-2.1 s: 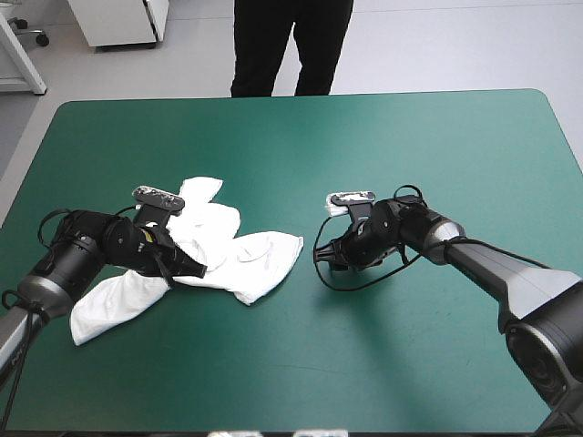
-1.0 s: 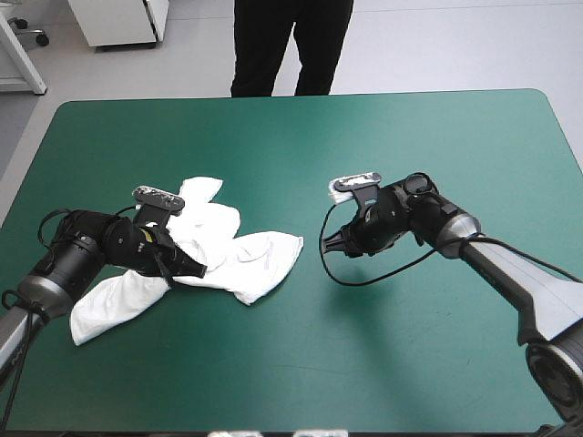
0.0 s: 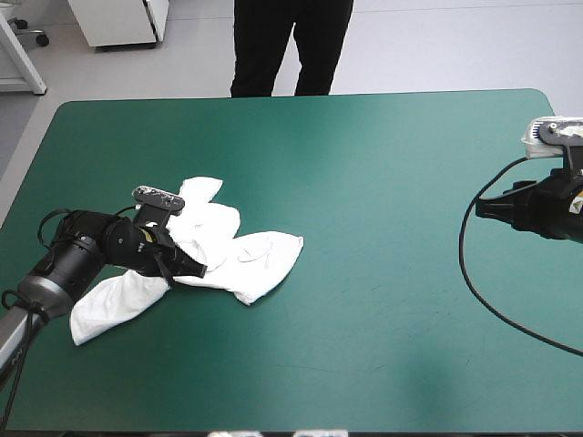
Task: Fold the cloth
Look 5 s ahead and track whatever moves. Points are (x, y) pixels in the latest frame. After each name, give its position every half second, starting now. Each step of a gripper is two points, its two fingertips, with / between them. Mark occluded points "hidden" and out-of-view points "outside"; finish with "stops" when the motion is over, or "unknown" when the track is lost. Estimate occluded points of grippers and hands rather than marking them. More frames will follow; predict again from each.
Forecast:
white cloth garment: (193, 260) (193, 260) (193, 260) (198, 258) (236, 263) (295, 281) (314, 289) stops
left gripper: (175, 255)/(186, 260) (162, 235)/(194, 242) (169, 235)/(203, 242) (186, 238)/(208, 243) (235, 249)/(240, 251) (297, 271)/(303, 274) (309, 270)/(328, 268) (236, 226)/(266, 227) (179, 242)/(211, 246) (168, 302)/(197, 301) (181, 314)/(200, 305)

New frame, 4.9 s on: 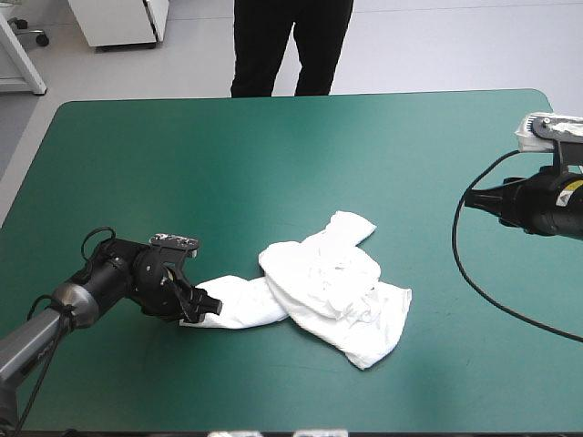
white cloth garment: (314, 290) (314, 290) (314, 290) (314, 290) (314, 290) (314, 290) (315, 288) (328, 247) (339, 252) (349, 257) (354, 270)
left gripper: (178, 315)/(202, 303) (189, 311)/(194, 309) (190, 311)/(194, 309) (190, 311)/(194, 309) (190, 311)/(194, 310) (190, 311)/(194, 310) (190, 306)/(194, 304) (192, 188)/(196, 190) (172, 179)/(177, 181) (152, 170)/(158, 173) (163, 186)/(169, 189)
right gripper: (502, 201)/(531, 205) (501, 201)/(532, 205) (467, 231)/(498, 233) (432, 261)/(463, 262) (397, 291)/(428, 291) (387, 303)/(418, 307) (399, 298)/(405, 299) (448, 208)/(453, 209) (497, 185)/(501, 186) (547, 162)/(548, 163) (542, 173)/(546, 173)

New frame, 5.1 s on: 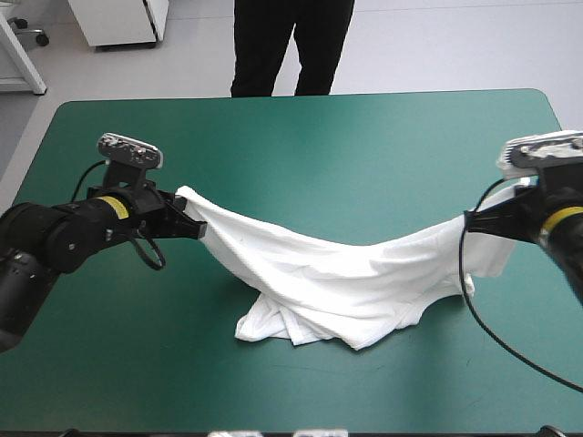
left gripper: (179, 199)/(185, 202) (206, 183)/(211, 185) (198, 193)/(203, 194) (180, 180)/(196, 184) (162, 168)/(190, 174) (162, 187)/(197, 194) (199, 259)/(233, 265) (230, 316)/(258, 310) (243, 327)/(253, 324) stops
right gripper: (517, 189)/(524, 189) (451, 184)/(457, 185) (445, 176)/(451, 177) (452, 170)/(470, 172) (459, 165)/(488, 166) (469, 162)/(504, 164) (474, 165)/(509, 167) (475, 166)/(510, 168) (475, 166)/(510, 168) (469, 207)/(501, 211) (462, 254)/(491, 260)

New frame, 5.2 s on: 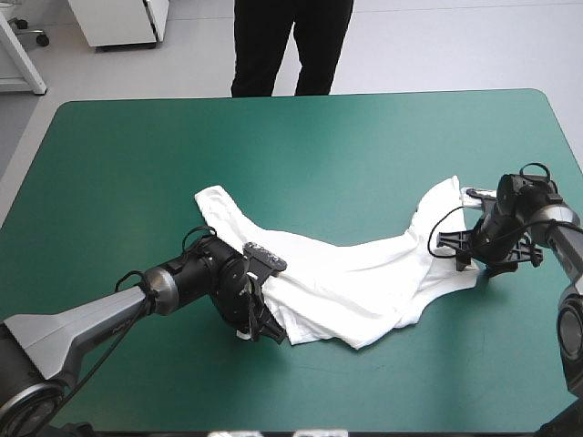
white cloth garment: (346, 270) (345, 235) (344, 200) (333, 151) (312, 87) (295, 135) (311, 207) (338, 249) stops
left gripper: (246, 329)/(251, 328) (225, 258)/(230, 259) (205, 188)/(210, 190) (174, 104)/(179, 108) (87, 20)/(93, 21) (67, 96)/(73, 98) (130, 179)/(135, 182) (194, 211)/(199, 215) (192, 205)/(200, 209) (173, 192)/(195, 197) (172, 210)/(203, 214)
right gripper: (460, 269)/(488, 276) (473, 219)/(493, 225) (486, 170)/(498, 174) (506, 96)/(512, 97) (560, 12)/(563, 13) (550, 58)/(555, 58) (498, 136)/(504, 136) (453, 191)/(459, 192) (444, 195)/(453, 198) (456, 185)/(481, 190) (467, 184)/(500, 189)

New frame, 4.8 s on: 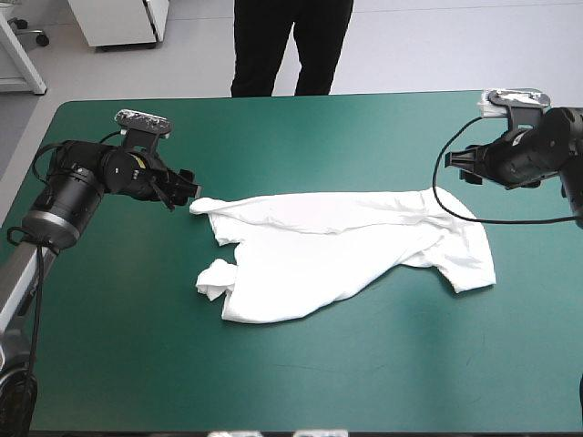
white cloth garment: (337, 249) (337, 249) (337, 249) (337, 249) (337, 249) (337, 249) (337, 249) (337, 249) (337, 249) (337, 231) (333, 194)
left gripper: (162, 185)/(193, 190) (186, 245)/(217, 248) (190, 281)/(219, 278) (192, 296)/(216, 283) (198, 286)/(208, 282) (200, 283)/(205, 281) (200, 283)/(205, 281) (201, 283)/(205, 281) (201, 283)/(206, 281) (199, 216)/(203, 217) (161, 122)/(166, 125)
right gripper: (464, 179)/(497, 185) (471, 190)/(505, 195) (473, 192)/(507, 197) (473, 192)/(506, 197) (472, 192)/(506, 197) (469, 221)/(503, 227) (460, 261)/(495, 268) (462, 272)/(492, 277) (475, 274)/(483, 276) (482, 226)/(488, 228) (507, 143)/(513, 145)

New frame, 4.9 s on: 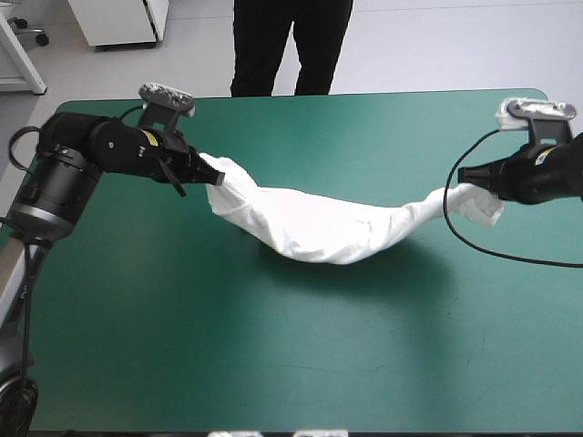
white cloth garment: (337, 217) (323, 132) (319, 168) (316, 227) (316, 259) stops
left gripper: (197, 159)/(201, 163) (66, 22)/(72, 23) (92, 60)/(98, 61) (148, 132)/(154, 135) (186, 173)/(192, 176) (201, 175)/(209, 178) (208, 174)/(225, 178) (176, 157)/(208, 163) (159, 210)/(193, 217) (171, 270)/(201, 274) (194, 312)/(215, 312)
right gripper: (487, 186)/(493, 188) (562, 26)/(569, 26) (537, 60)/(543, 61) (492, 133)/(498, 135) (461, 174)/(467, 177) (446, 178)/(455, 181) (436, 178)/(456, 182) (454, 176)/(486, 181) (477, 189)/(510, 194) (486, 198)/(520, 203) (489, 201)/(522, 206)

